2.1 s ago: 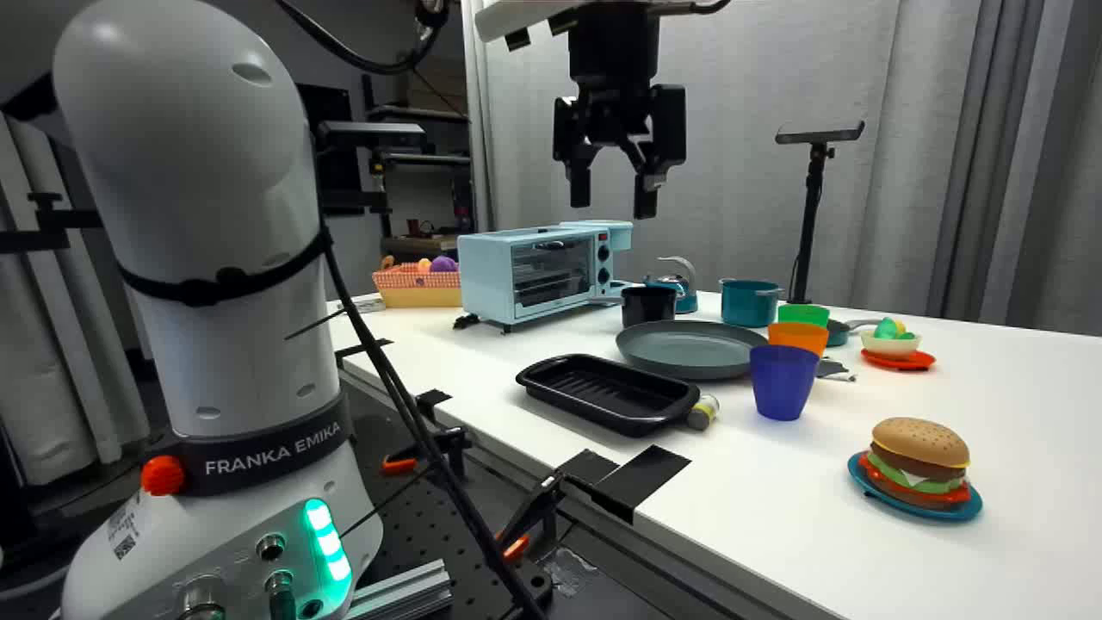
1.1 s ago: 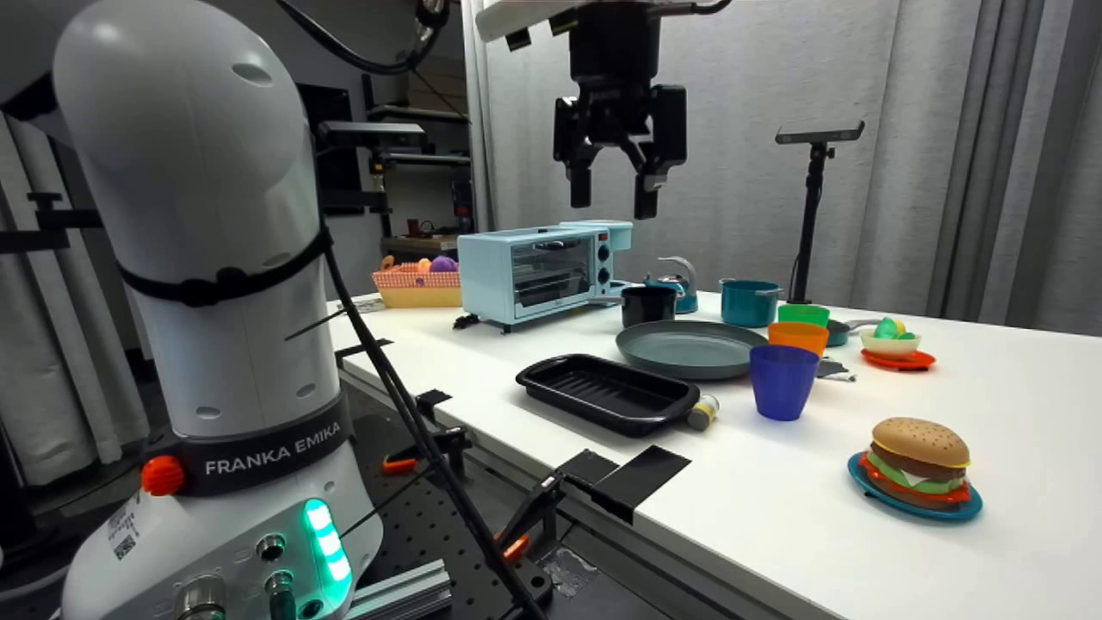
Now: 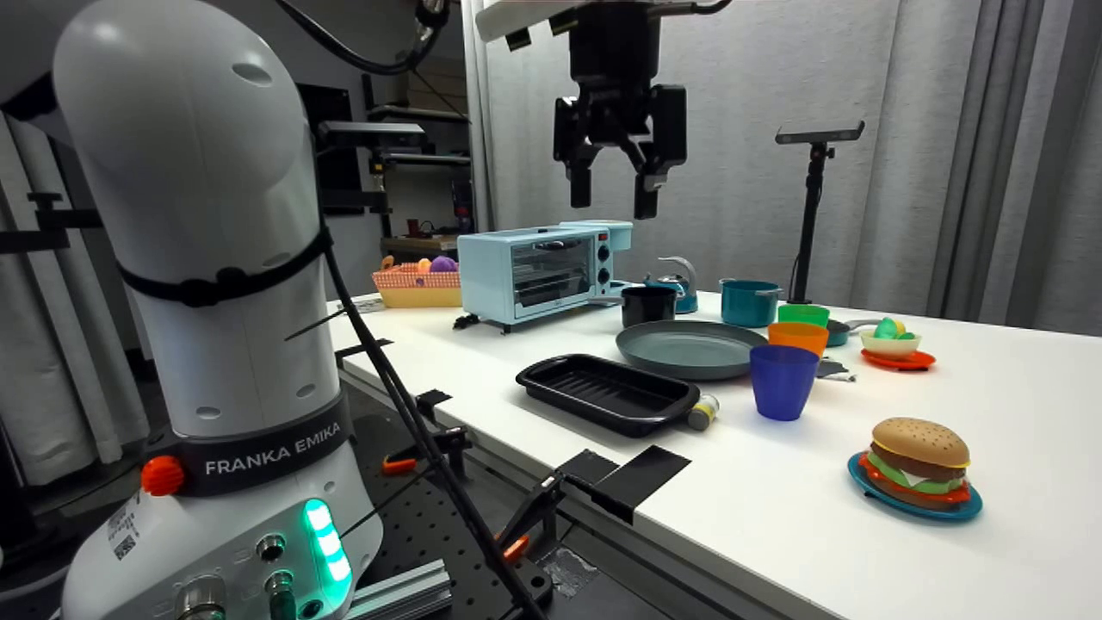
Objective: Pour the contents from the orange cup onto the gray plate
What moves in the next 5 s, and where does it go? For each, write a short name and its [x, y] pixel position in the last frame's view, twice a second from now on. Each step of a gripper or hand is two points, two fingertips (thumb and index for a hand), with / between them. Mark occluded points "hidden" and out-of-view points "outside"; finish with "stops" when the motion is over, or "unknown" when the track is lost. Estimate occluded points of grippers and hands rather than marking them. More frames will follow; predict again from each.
human hand: outside outside outside outside outside outside outside outside [0, 291]/[51, 315] [9, 309]/[75, 336] [25, 326]/[89, 352]
gripper: [646, 215]/[586, 207] [649, 223]/[588, 215] [661, 255]/[599, 246] [700, 275]/[636, 267] [724, 277]/[660, 271] [724, 279]/[660, 272] [724, 298]/[662, 291] [763, 297]/[701, 292] [807, 296]/[743, 291] [840, 308]/[775, 300] [853, 316]/[790, 307]

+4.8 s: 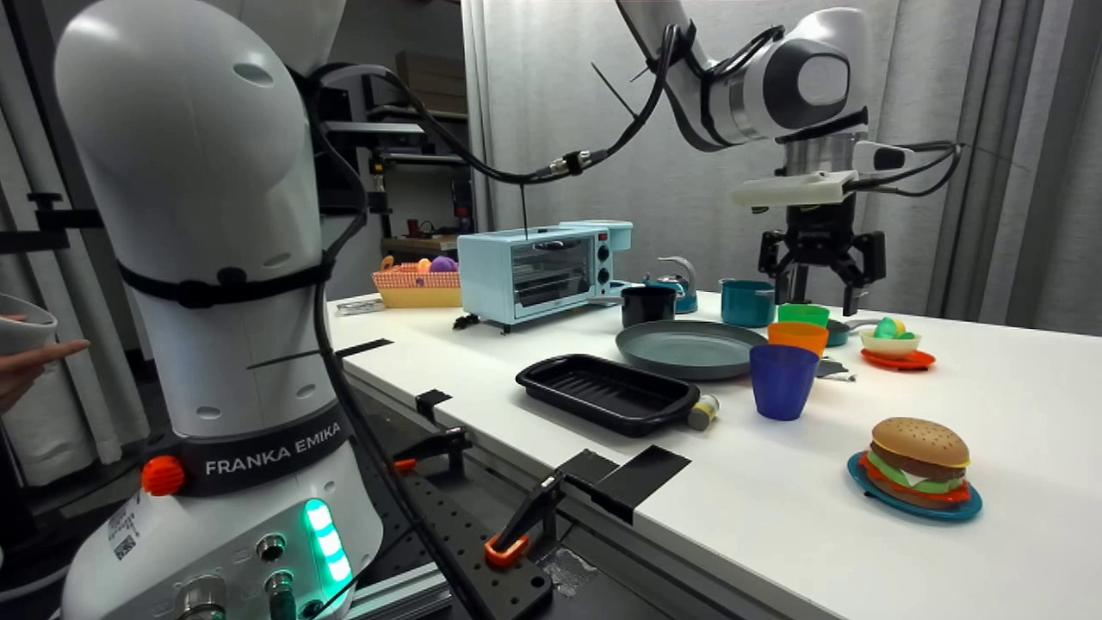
orange cup: [797, 355] [797, 355] [799, 356] [801, 357] [802, 358] [798, 355] [796, 342] [792, 326] [761, 321] [745, 315] [751, 299]
human hand: [24, 319]/[90, 344] [26, 338]/[88, 362] [20, 344]/[82, 363] [14, 349]/[76, 362] [9, 351]/[67, 357] [9, 335]/[37, 321] outside outside outside outside outside
gripper: [848, 312]/[784, 304] [867, 323]/[802, 314] [875, 342]/[809, 330] [859, 361]/[811, 351] [837, 359]/[828, 357] [827, 348]/[826, 348] [824, 331]/[823, 331] [821, 313]/[819, 313] [781, 306]/[780, 307] [762, 299]/[761, 299] [764, 277]/[763, 278]

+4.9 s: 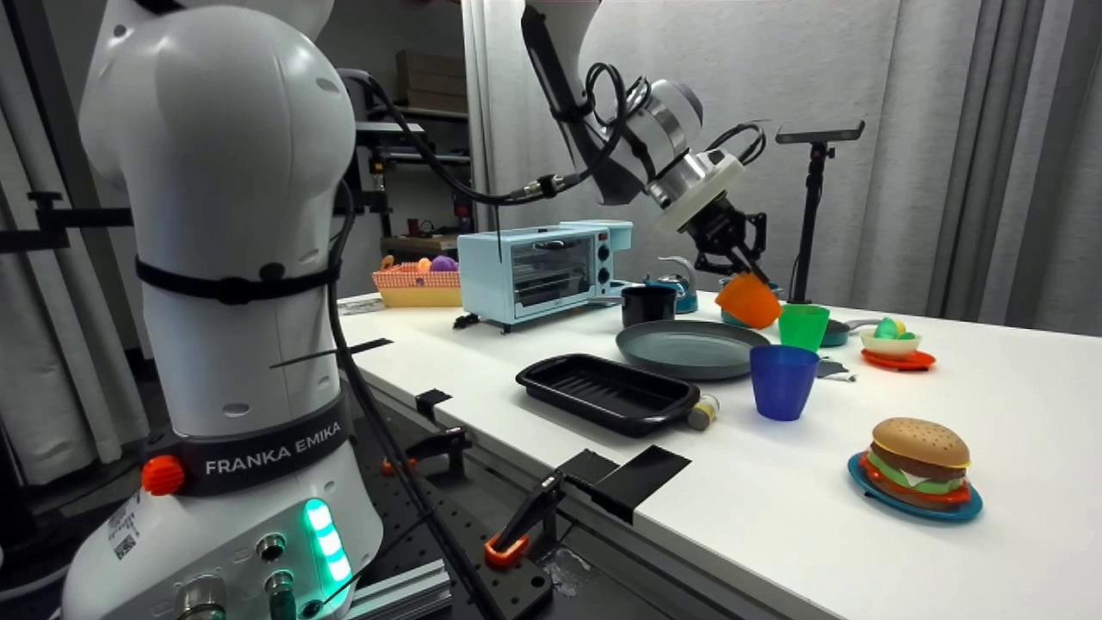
orange cup: [749, 301] [764, 283] [775, 260] [781, 242] [782, 235] [783, 227] [784, 220] [796, 228] [813, 246] [806, 239] [792, 233]
yellow toy fry: hidden hidden hidden hidden hidden hidden hidden [782, 260] [745, 335] [729, 403] [737, 412]
yellow toy fry: hidden hidden hidden hidden hidden hidden hidden hidden [790, 270] [710, 312] [645, 346]
gripper: [762, 280]/[762, 281] [770, 260]/[770, 261] [776, 236]/[775, 237] [780, 219]/[780, 220] [777, 209]/[776, 210] [776, 206]/[776, 207] [776, 195]/[776, 196] [782, 192]/[781, 193] [810, 226]/[810, 227] [796, 207]/[796, 208] [772, 203]/[772, 205]

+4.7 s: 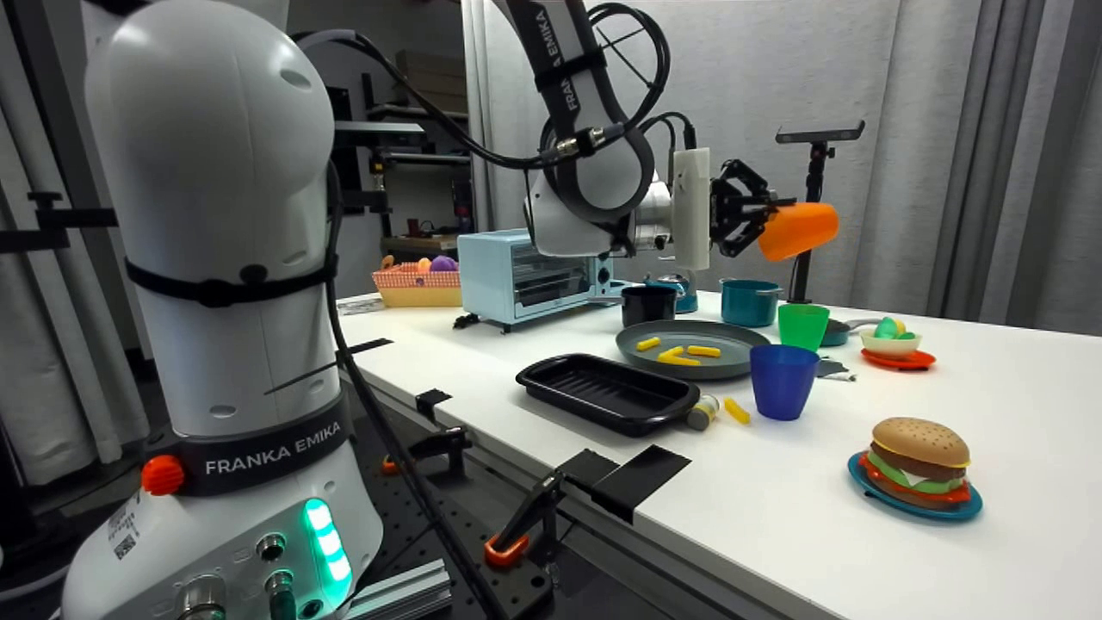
orange cup: [797, 231] [787, 235] [786, 238] [802, 234] [798, 228] [774, 251] [750, 274] [754, 286] [794, 286] [818, 314] [816, 343]
yellow toy fry: [680, 362] [661, 357] [647, 353] stops
gripper: [784, 203]/[784, 205] [768, 206]/[768, 207] [772, 212]/[772, 213] [798, 205]/[797, 206] [798, 196]/[797, 197] [772, 222]/[771, 223] [759, 261]/[758, 261] [763, 282]/[763, 282] [807, 280]/[807, 279] [830, 312]/[829, 311] [826, 346]/[826, 345]

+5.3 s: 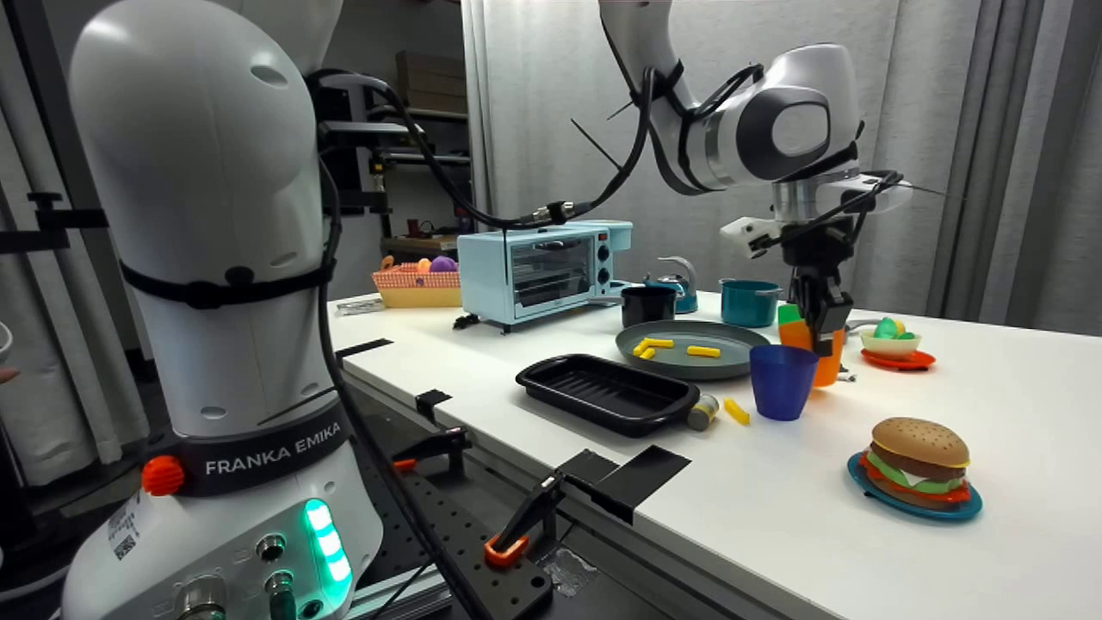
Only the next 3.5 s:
gripper: [822, 353]/[822, 352] [817, 353]/[814, 350] [824, 354]/[802, 338] [820, 328]/[784, 311] [800, 292]/[760, 280] [745, 287]/[706, 276] [721, 281]/[682, 271] [718, 275]/[677, 265]

